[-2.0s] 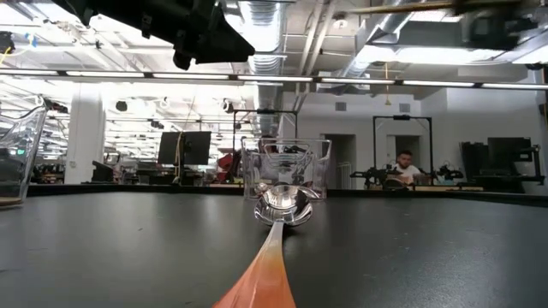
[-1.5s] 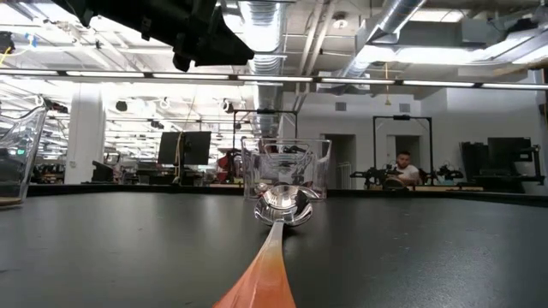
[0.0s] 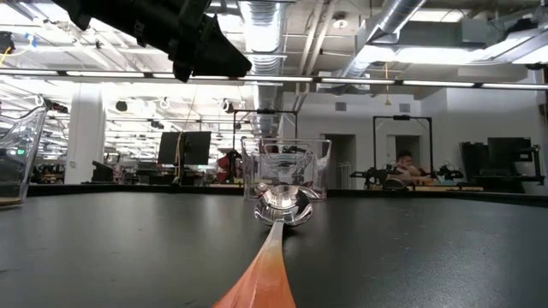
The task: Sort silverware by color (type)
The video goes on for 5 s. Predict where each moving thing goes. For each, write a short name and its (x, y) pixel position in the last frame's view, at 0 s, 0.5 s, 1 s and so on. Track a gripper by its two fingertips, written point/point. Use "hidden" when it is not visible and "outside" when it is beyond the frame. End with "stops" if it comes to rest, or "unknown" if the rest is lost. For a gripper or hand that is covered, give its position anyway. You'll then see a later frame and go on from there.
spoon with orange handle: (272, 245) (272, 245) (272, 245) (271, 246) (291, 218) (271, 136) (284, 98) (288, 135) (289, 191) stops
left gripper: (251, 65)/(245, 74) (229, 64)/(223, 74) (202, 80)/(195, 87) (190, 90)/(183, 96) (190, 90)/(183, 96) (191, 94)/(184, 99) (193, 108)/(188, 113) (196, 109)/(191, 113) (200, 106)/(195, 110) (222, 18)/(219, 29) (158, 20)/(159, 29)
right gripper: outside (358, 101)/(352, 80) (321, 153)/(313, 133) (277, 209)/(268, 197) (271, 173)/(262, 163) (288, 90)/(282, 80) (296, 61)/(295, 55) (296, 72)/(297, 66) (294, 93)/(298, 86) (314, 28)/(313, 10) (355, 20)/(354, 16)

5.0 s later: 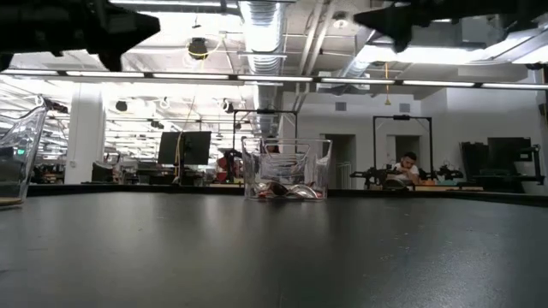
left gripper: (158, 20)/(159, 29) (143, 29)/(144, 37) (134, 35)/(134, 43) (135, 38)/(135, 46) (136, 44)/(137, 51) (140, 60)/(141, 67) (142, 63)/(142, 71) (142, 62)/(143, 70) (140, 60)/(142, 69) (138, 58)/(141, 67) (135, 55)/(139, 65)
right gripper: (355, 20)/(354, 16) (383, 14)/(383, 10) (413, 15)/(414, 11) (431, 33)/(436, 25) (428, 62)/(441, 43) (424, 81)/(435, 63) (423, 85)/(433, 68) stops

